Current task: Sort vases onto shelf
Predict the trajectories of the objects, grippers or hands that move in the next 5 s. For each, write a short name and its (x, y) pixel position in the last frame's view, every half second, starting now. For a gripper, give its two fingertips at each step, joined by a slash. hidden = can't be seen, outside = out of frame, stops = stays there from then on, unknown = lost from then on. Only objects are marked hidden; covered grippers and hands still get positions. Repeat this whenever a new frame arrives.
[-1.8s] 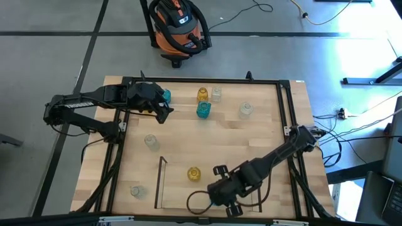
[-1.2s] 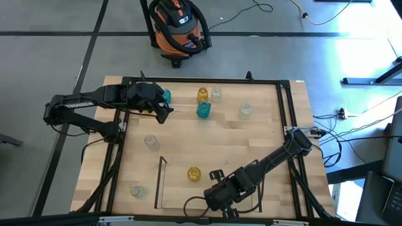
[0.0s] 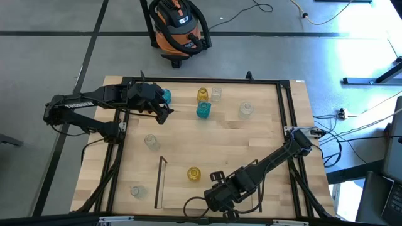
robot's left gripper: (168, 102)/(174, 110) (168, 102)/(174, 110) (169, 106)/(174, 115) (169, 113)/(174, 122) (169, 114)/(174, 124) (169, 112)/(174, 122) (168, 110)/(175, 120) (171, 109)/(178, 118) (179, 116)/(185, 125) (181, 119)/(188, 128) (181, 119)/(188, 128)
robot's right gripper: (218, 206)/(216, 199) (206, 186)/(205, 179) (192, 131)/(194, 124) (179, 88)/(181, 83) (173, 78)/(174, 75) (198, 84)/(198, 82) (238, 102)/(241, 98) (244, 106)/(249, 101) (242, 108)/(251, 102) (243, 108)/(248, 105) (248, 109)/(253, 106)

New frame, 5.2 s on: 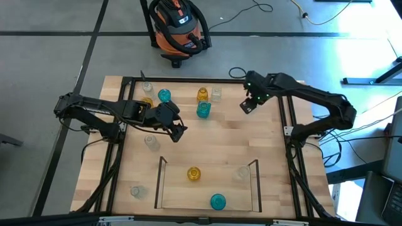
large clear ribbed vase: (246, 109) (240, 114) (236, 137) (234, 171) (238, 198) (244, 206) (244, 203) hidden hidden hidden hidden
robot's right gripper: (247, 106)/(252, 102) (243, 112)/(246, 108) (241, 134)/(242, 129) (241, 170)/(240, 163) (244, 198)/(242, 190) (244, 209)/(243, 201) (242, 205)/(241, 197) (241, 204)/(241, 196) (241, 207)/(241, 194) (240, 210)/(239, 198) (238, 204)/(238, 191)

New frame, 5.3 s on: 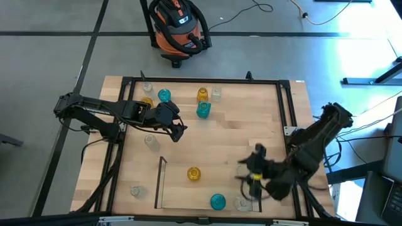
robot's right gripper: (235, 176)/(238, 164) (244, 165)/(246, 155) (243, 167)/(244, 162) (241, 170)/(241, 166) (242, 170)/(242, 170) (246, 177)/(246, 177) (243, 178)/(243, 178) (246, 183)/(246, 183) (243, 185)/(243, 185) (240, 180)/(240, 180) (243, 180)/(243, 180)

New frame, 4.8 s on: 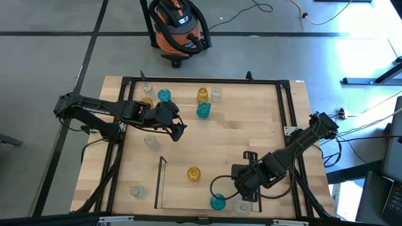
robot's right gripper: (242, 180)/(242, 180) (243, 180)/(243, 180) (245, 180)/(245, 180) (247, 181)/(247, 181) (246, 183)/(246, 181) (246, 183)/(246, 180) (241, 185)/(242, 181) outside outside (241, 218)/(241, 218) (243, 212)/(243, 212)

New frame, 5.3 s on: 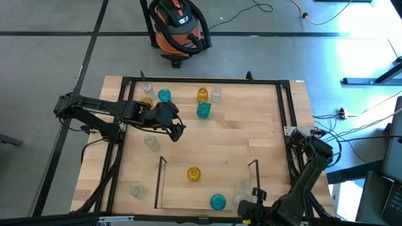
robot's right gripper: (243, 212)/(243, 212) (226, 209)/(226, 209) (209, 132)/(209, 132) (204, 119)/(204, 119) (207, 112)/(207, 112) (205, 99)/(205, 99) (205, 104)/(205, 99) (203, 107)/(204, 99) (201, 114)/(202, 107) (203, 109)/(204, 104) (204, 110)/(204, 110)

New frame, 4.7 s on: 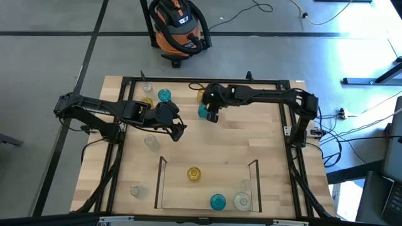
square teal vase: (205, 110) (205, 111) (209, 130) (214, 139) (215, 141) (215, 141) (215, 140) (214, 138) (214, 138) (216, 146) (218, 162)
robot's right gripper: (204, 109)/(205, 105) (207, 113)/(207, 113) (208, 114)/(208, 114) (210, 124)/(210, 124) (216, 127)/(223, 125) (210, 130)/(218, 130) (211, 133)/(218, 134) (207, 132)/(212, 132) (205, 128)/(210, 127) (209, 137)/(213, 133) (211, 162)/(212, 156)

